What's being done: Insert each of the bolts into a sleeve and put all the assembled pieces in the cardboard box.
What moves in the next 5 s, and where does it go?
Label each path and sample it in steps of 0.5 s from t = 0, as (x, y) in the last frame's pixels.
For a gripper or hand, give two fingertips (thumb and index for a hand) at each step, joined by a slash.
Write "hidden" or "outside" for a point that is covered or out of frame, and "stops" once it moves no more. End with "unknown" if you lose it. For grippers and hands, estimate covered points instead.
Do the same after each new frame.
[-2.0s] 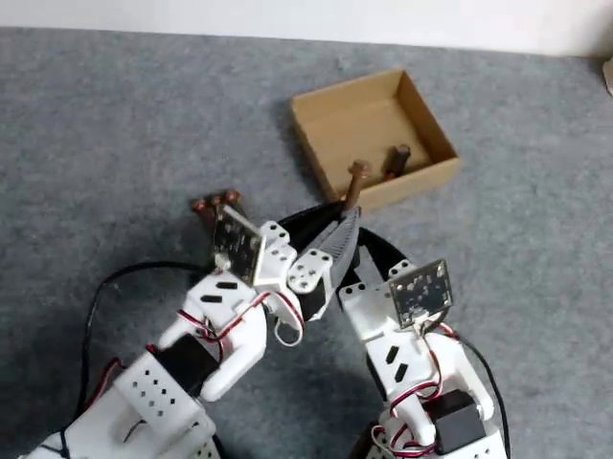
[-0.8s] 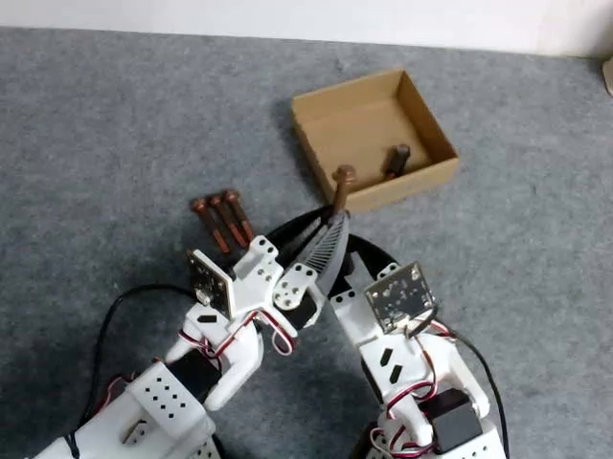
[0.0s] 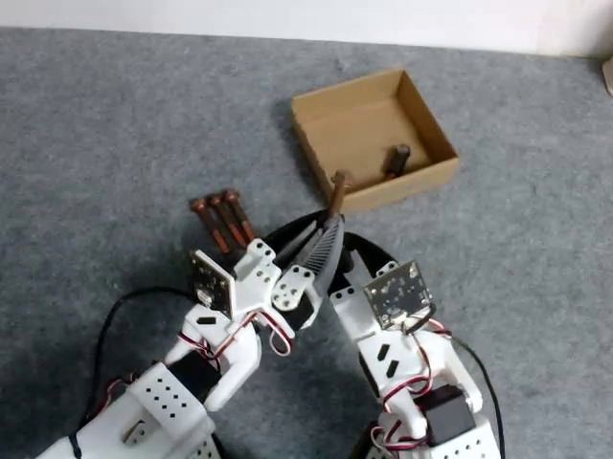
copper bolt: (333, 206) (302, 207) (277, 299) (275, 309) (274, 313) (274, 313) (274, 313) (274, 313) (270, 311) (265, 309) (280, 273)
black sleeve: (341, 261) (344, 298) (372, 299) stops
left gripper: (328, 210)/(342, 215) (296, 210)/(310, 216) (270, 298)/(285, 301) (265, 302)/(314, 306) (259, 298)/(315, 302) (261, 302)/(313, 308) (260, 306)/(310, 316) (262, 301)/(312, 316) (261, 299)/(300, 313) (259, 299)/(279, 307) (275, 265)/(291, 272)
right gripper: (328, 242)/(347, 232) (330, 295)/(350, 287) (359, 294)/(379, 288) stops

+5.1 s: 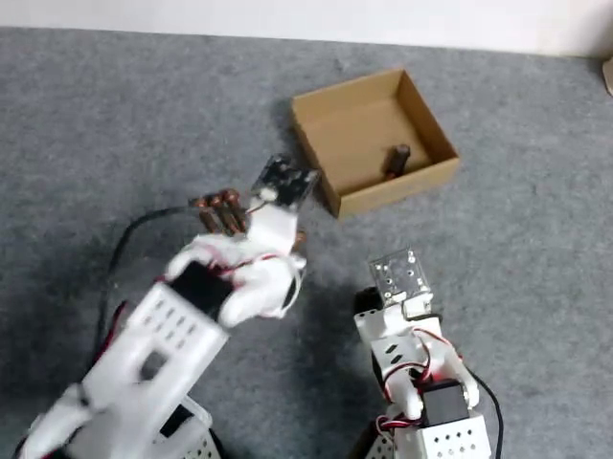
copper bolt: (284, 264) (283, 241) (286, 230) (291, 232) (295, 238) (299, 247) stops
black sleeve: (371, 301) (332, 267) (324, 264) (318, 274) (315, 283) (316, 289) (317, 291) (317, 290) (317, 287) (319, 282) (321, 281)
left gripper: (280, 256)/(295, 264) (278, 234)/(294, 236) (276, 225)/(295, 223) (281, 226)/(299, 224) (285, 231)/(302, 229) (289, 238)/(306, 237) stops
right gripper: (357, 295)/(378, 289) (315, 260)/(337, 247) (306, 256)/(326, 242) (300, 266)/(319, 252) (298, 275)/(316, 262) (299, 281)/(317, 268) (300, 283)/(319, 271) (300, 282)/(319, 270) (300, 279)/(319, 267) (302, 275)/(320, 262) (304, 273)/(322, 261)

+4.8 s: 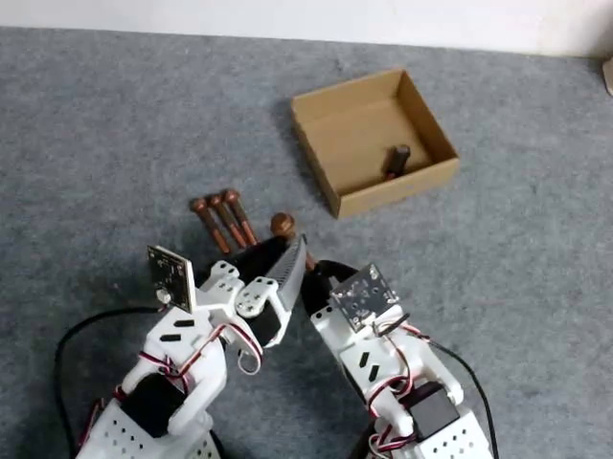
copper bolt: (296, 244) (301, 249) (306, 255) (302, 251) (299, 249) (301, 253) (302, 256) (305, 261) (311, 275) (315, 273) (322, 274)
left gripper: (285, 237)/(304, 235) (290, 242)/(308, 240) (295, 246)/(312, 246) (291, 241)/(308, 241) (289, 240)/(307, 240) (292, 245)/(310, 244) (293, 251)/(311, 249) (295, 255)/(312, 254) (290, 252)/(329, 258) (285, 253)/(339, 261) (233, 230)/(278, 217)

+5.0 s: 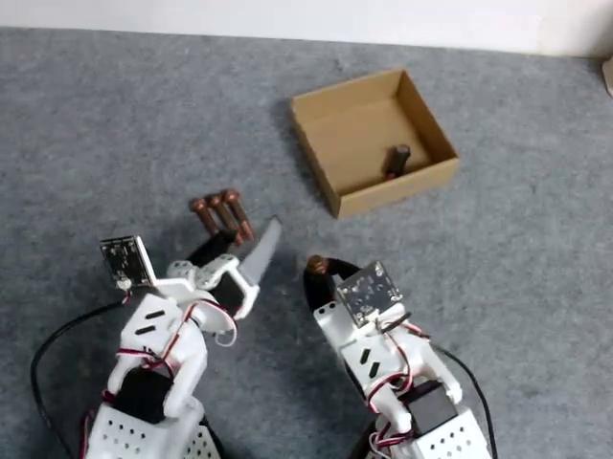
copper bolt: (322, 274) (352, 210) (382, 146) (385, 158) (380, 162) (377, 163) stops
black sleeve: (325, 282) (353, 217) (382, 151) (385, 150) (380, 161) (376, 166) stops
left gripper: (233, 230)/(278, 217) (207, 231)/(234, 226) (182, 232)/(190, 234) (172, 232)/(181, 236) (159, 234)/(170, 234) (153, 229)/(164, 228) (147, 226)/(159, 225) (137, 227)/(148, 225) (113, 226)/(125, 222) (90, 224)/(101, 219) (76, 223)/(86, 217)
right gripper: (306, 272)/(328, 259) (336, 208)/(360, 199) (367, 143)/(392, 139) (374, 150)/(397, 149) (369, 159)/(396, 158) (369, 143)/(400, 140) (347, 159)/(382, 152) (280, 247)/(308, 228) (251, 239)/(277, 220) (221, 231)/(246, 211) (207, 224)/(232, 205)
human hand: outside outside outside (424, 457)/(452, 443) (427, 457)/(473, 451) outside outside outside outside outside outside

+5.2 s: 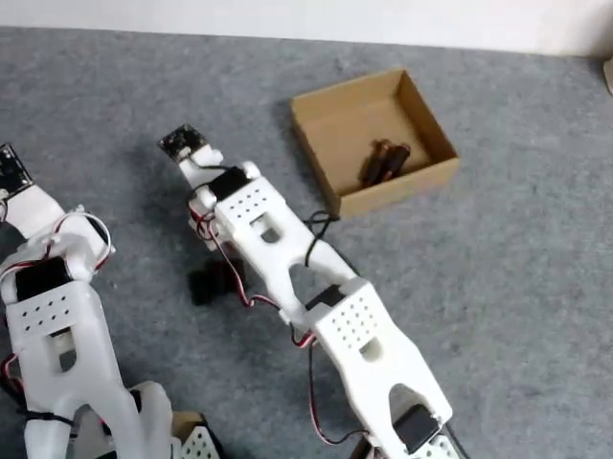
copper bolt: hidden hidden hidden hidden (263, 211) (265, 211) (268, 211) (278, 212) (283, 213) (279, 210) (318, 222)
left gripper: (76, 223)/(86, 217) (78, 223)/(88, 217) (78, 223)/(88, 217) (86, 221)/(97, 215) (92, 220)/(102, 214) (92, 220)/(102, 214) (92, 220)/(102, 214) (92, 220)/(102, 214) (92, 220)/(102, 214) (103, 222)/(114, 216) (125, 225)/(141, 220)
right gripper: (211, 221)/(237, 204) (213, 219)/(239, 205) (223, 208)/(252, 199) (229, 203)/(257, 195) (241, 193)/(268, 188) (250, 198)/(276, 195) (259, 203)/(283, 202) (271, 201)/(290, 203) (276, 202)/(292, 204) (272, 196)/(289, 199) (310, 209)/(327, 210)

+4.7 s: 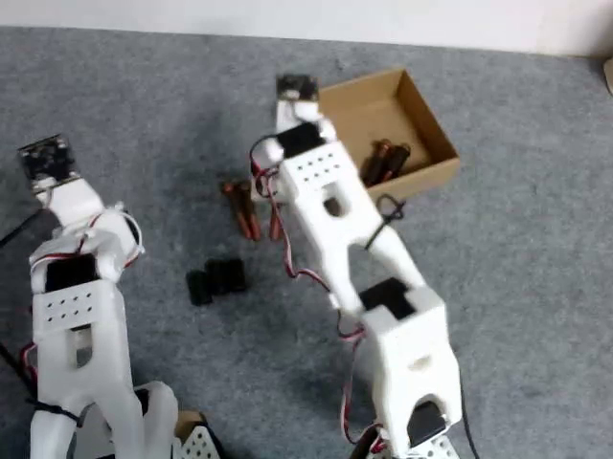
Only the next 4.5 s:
copper bolt: (278, 208) (345, 231) (413, 255) (419, 268) (412, 276) (416, 279) (421, 282) stops
left gripper: (109, 222)/(121, 216) (135, 228)/(155, 223) (161, 234)/(189, 230) (171, 243)/(200, 239) (178, 253)/(204, 248) (185, 262)/(211, 257) (193, 270)/(218, 266) (199, 277)/(223, 273) (199, 277)/(219, 274) (196, 278)/(215, 277)
right gripper: (270, 192)/(287, 194) (336, 220)/(354, 220) (402, 249)/(421, 246) (408, 262)/(426, 259) (401, 270)/(419, 267) (405, 273)/(424, 271) (409, 277)/(428, 274) stops

